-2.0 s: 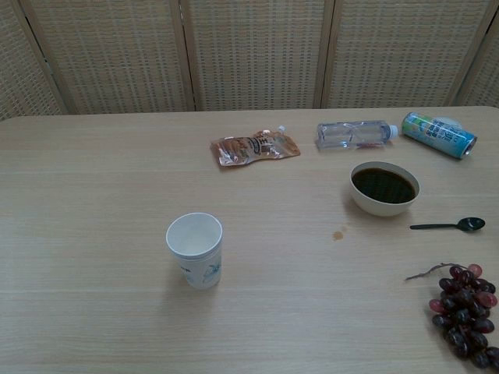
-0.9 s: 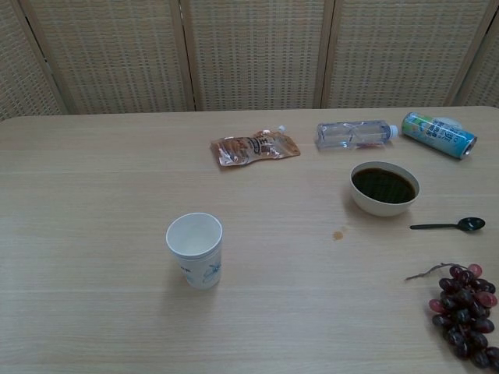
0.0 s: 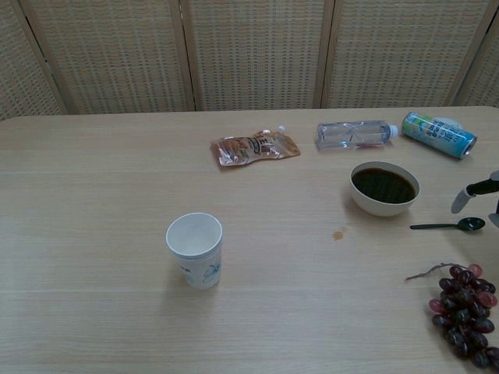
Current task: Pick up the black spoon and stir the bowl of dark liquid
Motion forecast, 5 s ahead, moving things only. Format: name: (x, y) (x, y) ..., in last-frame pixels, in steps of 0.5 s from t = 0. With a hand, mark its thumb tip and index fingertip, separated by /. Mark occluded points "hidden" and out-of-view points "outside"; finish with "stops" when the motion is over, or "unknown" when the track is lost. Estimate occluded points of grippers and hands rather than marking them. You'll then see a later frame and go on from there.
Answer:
black spoon: (452, 225) (452, 225) (453, 226) (460, 234) (464, 239) stops
five-fingered robot hand: (490, 217)/(454, 211) (483, 221)/(451, 216) (481, 225)/(450, 223) (488, 230)/(455, 227) (483, 230)/(450, 228) (470, 232)/(438, 232) (473, 237)/(439, 235) (494, 232)/(457, 229) (497, 246)/(482, 239) (497, 252)/(487, 245) (497, 245)/(482, 238)

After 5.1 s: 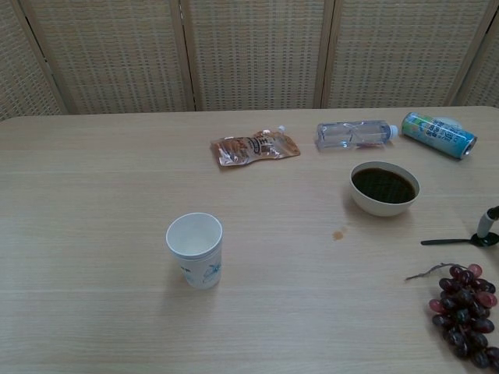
five-fingered robot hand: (497, 243)/(481, 236) (497, 248)/(488, 241) (497, 254)/(497, 247) (497, 251)/(495, 244) (497, 236)/(489, 227) (497, 214)/(480, 203) (492, 208)/(471, 194) (474, 224)/(461, 210) (458, 244)/(446, 232) (450, 252)/(439, 241) (449, 252)/(441, 245)

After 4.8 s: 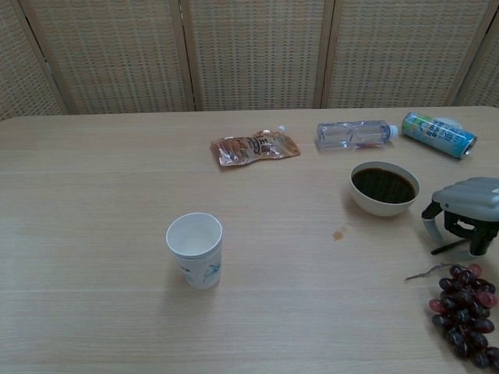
black spoon: (467, 239) (464, 238) (462, 238) (462, 240) (457, 225) (436, 193) (397, 158) (371, 168) (377, 183) (367, 186) (379, 184)
five-fingered robot hand: (451, 252)/(441, 243) (447, 251)/(441, 246) (447, 250)/(442, 247) (450, 251)/(445, 250) (447, 232)/(442, 233) (426, 191)/(420, 192) (386, 146)/(380, 147) (360, 157)/(355, 158) (364, 173)/(359, 173) (352, 176)/(348, 177) (365, 174)/(360, 175)

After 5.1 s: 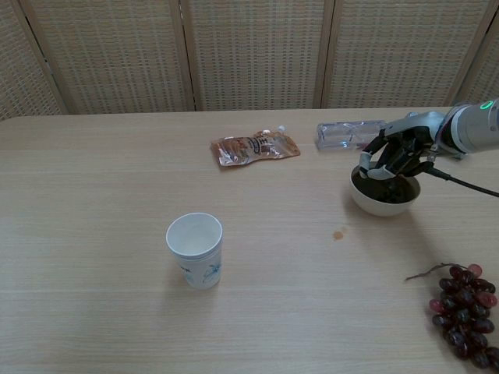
five-fingered robot hand: (369, 173)/(363, 175) (359, 168)/(355, 169) (365, 175)/(360, 176) (371, 171)/(367, 173) (364, 177)/(359, 179) (378, 179)/(373, 180) (366, 173)/(360, 174) (359, 177)/(353, 178) (365, 175)/(358, 174) (368, 195)/(355, 182) (371, 187)/(355, 169)

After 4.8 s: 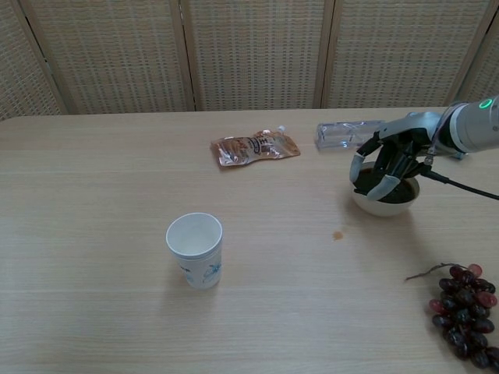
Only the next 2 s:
five-fingered robot hand: (369, 197)/(352, 181) (374, 171)/(358, 150) outside outside outside

